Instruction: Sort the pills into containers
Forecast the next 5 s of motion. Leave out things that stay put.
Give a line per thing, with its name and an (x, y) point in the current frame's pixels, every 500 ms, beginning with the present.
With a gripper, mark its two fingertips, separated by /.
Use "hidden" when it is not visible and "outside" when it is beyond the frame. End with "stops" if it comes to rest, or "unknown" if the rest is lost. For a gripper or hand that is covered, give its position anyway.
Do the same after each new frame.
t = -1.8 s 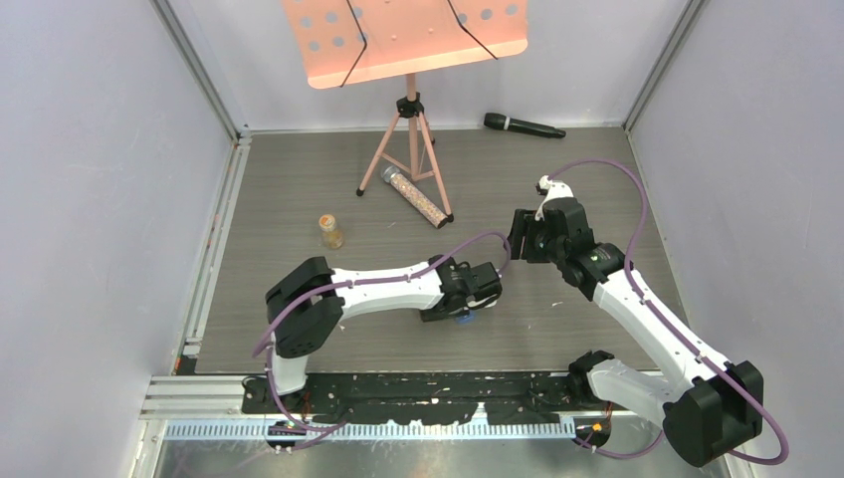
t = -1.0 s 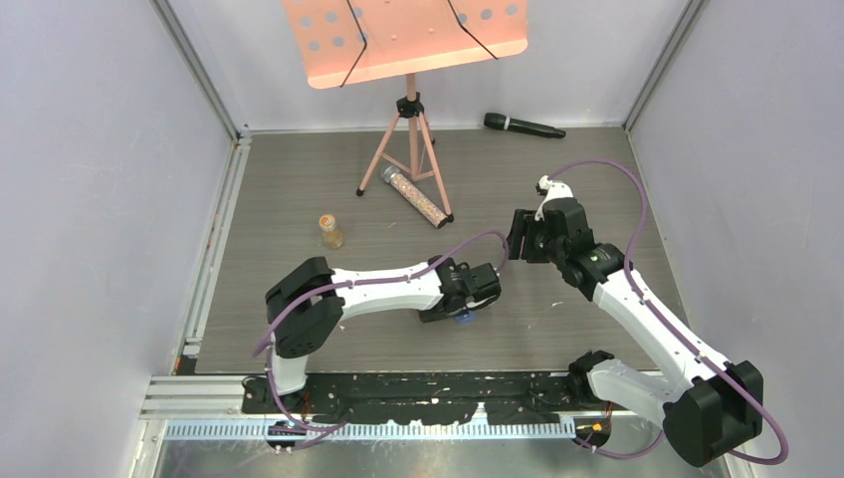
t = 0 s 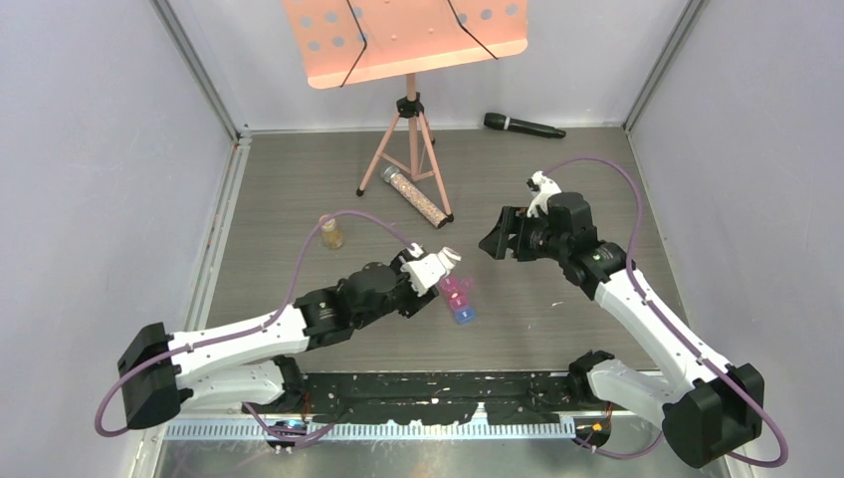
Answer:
white-capped pill bottle: (442, 261) (443, 245) (444, 235) (444, 237) (444, 238) hidden hidden hidden hidden (407, 284) (407, 284)
robot's left gripper: (420, 269)/(433, 288) (442, 242)/(457, 262) (441, 235)/(456, 255) (437, 233)/(452, 252) (436, 235)/(453, 256) (364, 227)/(406, 237) (315, 257)/(355, 248) (319, 264)/(356, 255) (323, 267)/(359, 257) (348, 268)/(370, 262) (378, 272)/(391, 266)
robot's right gripper: (482, 243)/(508, 243) (469, 236)/(491, 230) (443, 253)/(461, 231) (433, 246)/(446, 233) (428, 240)/(442, 228) (450, 228)/(471, 222) (409, 276)/(428, 263) (398, 286)/(416, 274) (391, 294)/(421, 275) (401, 263)/(421, 254) (412, 270)/(423, 269)

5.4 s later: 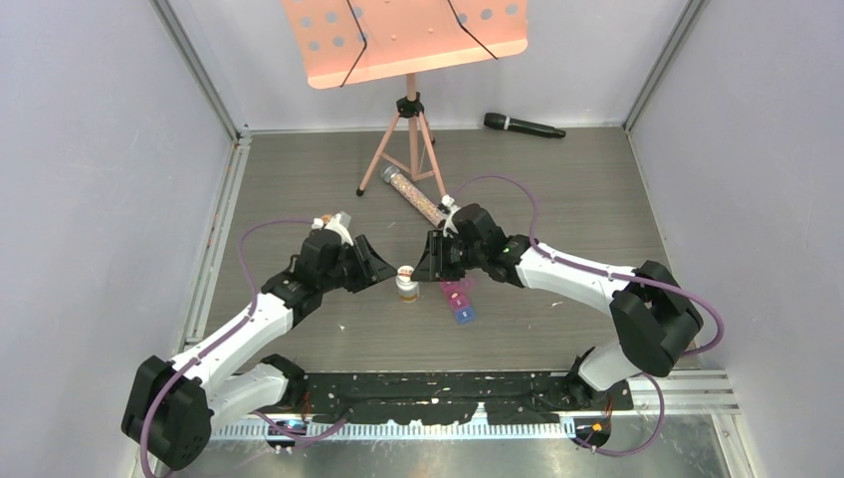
white-capped pill bottle: (407, 284) (407, 284) (407, 284) (407, 284) (407, 284) (407, 283) (407, 279) (405, 273) (402, 269) stops
robot's left gripper: (384, 276)/(395, 270) (387, 272)/(397, 267) (390, 278)/(400, 273) (396, 277)/(403, 273) (398, 278)/(404, 274) (398, 277)/(403, 274) (396, 270)/(400, 268) (394, 264)/(398, 262) (392, 259)/(396, 258) (354, 262)/(377, 255) (321, 273)/(349, 263)
robot's right gripper: (412, 278)/(422, 278) (408, 270)/(420, 272) (410, 273)/(421, 275) (409, 276)/(418, 278) (409, 275)/(417, 278) (409, 275)/(415, 277) (408, 269)/(412, 271) (406, 264)/(411, 266) (405, 261)/(411, 261) (396, 260)/(426, 251) (385, 274)/(411, 260)

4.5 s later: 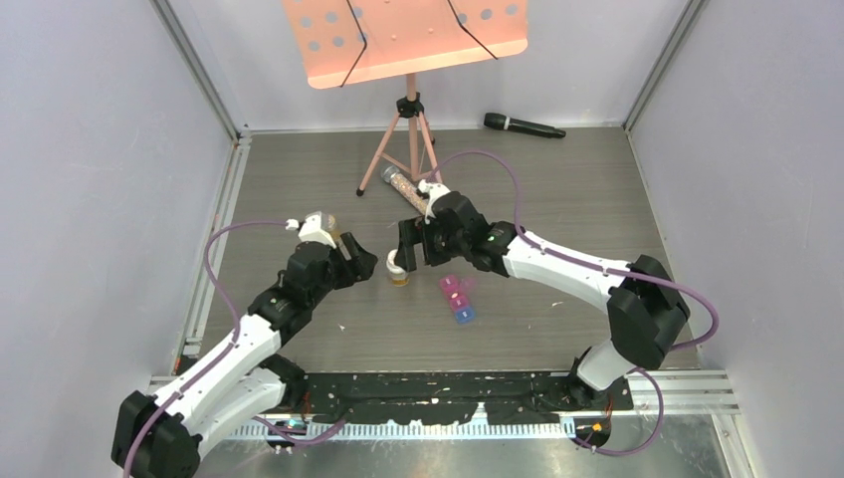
white-capped pill bottle: (397, 268) (403, 265) (437, 249) (499, 234) (505, 235) stops
robot's left gripper: (350, 263)/(374, 256) (320, 273)/(348, 263) (322, 274)/(350, 265) (340, 278)/(371, 270) (347, 279)/(380, 273) (377, 281)/(402, 274) (416, 287)/(437, 279) (434, 283)/(446, 277) stops
robot's right gripper: (396, 262)/(426, 251) (388, 273)/(410, 262) (412, 255)/(433, 246) (492, 237)/(515, 236) (488, 235)/(523, 235) (506, 231)/(538, 235) (501, 280)/(521, 285) (490, 288)/(504, 292) (485, 286)/(497, 291) (480, 284)/(491, 289) (471, 285)/(481, 290)

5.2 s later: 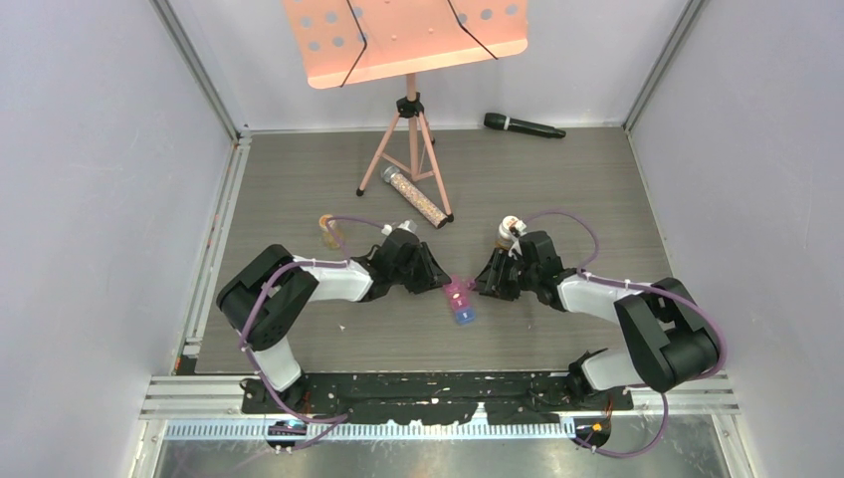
robot's left gripper: (442, 284)/(449, 280) (443, 283)/(449, 280) (443, 283)/(449, 280) (443, 283)/(449, 280) (438, 284)/(447, 281) (436, 288)/(444, 286) (442, 289)/(443, 288) (437, 288)/(443, 287) (410, 262)/(426, 259) (371, 261)/(399, 254) (367, 269)/(392, 261)
robot's right gripper: (470, 286)/(480, 291) (466, 290)/(476, 294) (460, 290)/(471, 294) (454, 292)/(464, 295) (453, 292)/(463, 294) (452, 291)/(460, 293) (451, 290)/(459, 292) (452, 288)/(459, 290) (448, 285)/(475, 284) (445, 295)/(471, 292) (445, 292)/(461, 289)

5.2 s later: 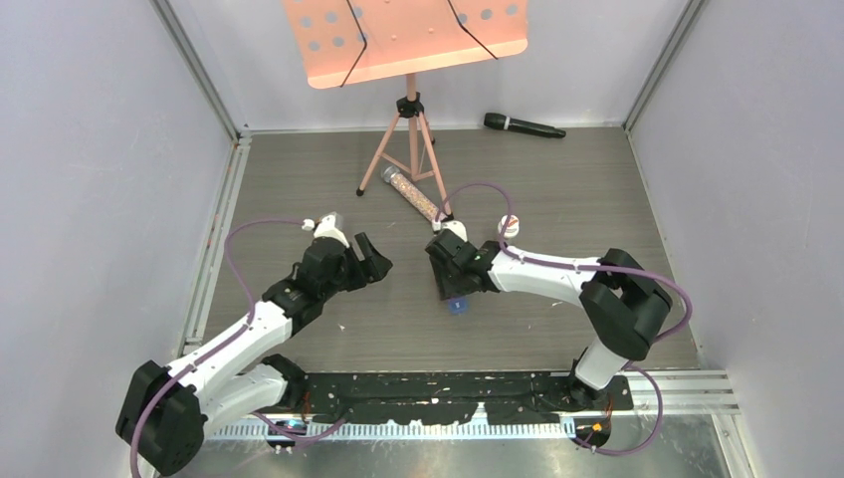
pink and blue pill organizer: (454, 290) (431, 282) (419, 278) (418, 280) (416, 283) (415, 284) (413, 284) stops
robot's left gripper: (366, 270)/(390, 262) (391, 274)/(410, 268) (406, 266)/(416, 262) (408, 270)/(413, 267) (405, 274)/(410, 271) (403, 273)/(409, 270) (401, 273)/(406, 271) stops
robot's right gripper: (444, 292)/(460, 287) (418, 289)/(433, 281) (409, 283)/(422, 276) (407, 282)/(423, 275) (407, 288)/(431, 277) (405, 291)/(420, 284) (402, 295)/(416, 288) (405, 293)/(420, 284) (410, 289)/(435, 276) (401, 290)/(429, 273) (425, 274)/(449, 263)

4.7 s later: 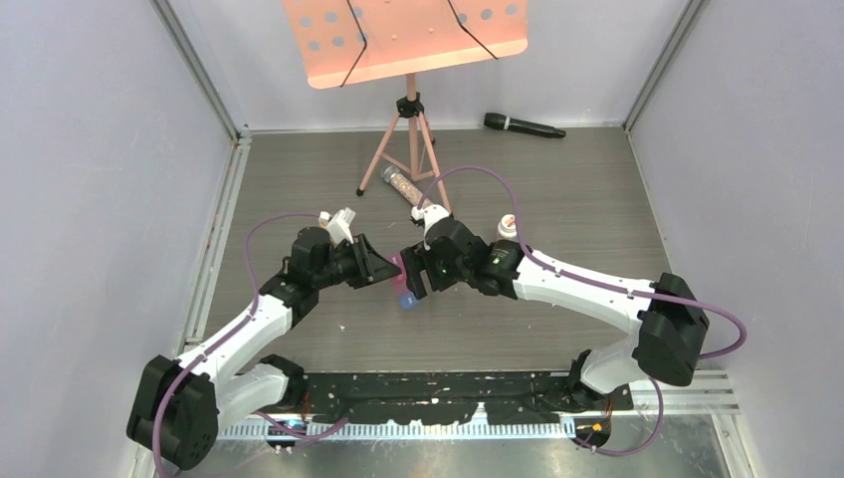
pink and blue pill organizer: (405, 283) (409, 283) (408, 281) (409, 283) (413, 288) (426, 298) (434, 307) stops
robot's left gripper: (394, 271)/(399, 269) (397, 270)/(402, 269) (397, 267)/(401, 266) (400, 271)/(404, 271) (400, 269)/(405, 270) (359, 261)/(387, 256) (341, 264)/(373, 257) (316, 263)/(352, 254) (271, 259)/(310, 242) (258, 271)/(297, 253) (262, 273)/(302, 258)
robot's right gripper: (410, 283)/(439, 268) (429, 273)/(447, 266) (435, 269)/(463, 258) (429, 284)/(436, 279) (425, 283)/(426, 282) (439, 292)/(440, 292) (447, 305)/(457, 303) (435, 283)/(459, 275) (351, 246)/(379, 231) (317, 238)/(343, 223) (321, 239)/(338, 228)

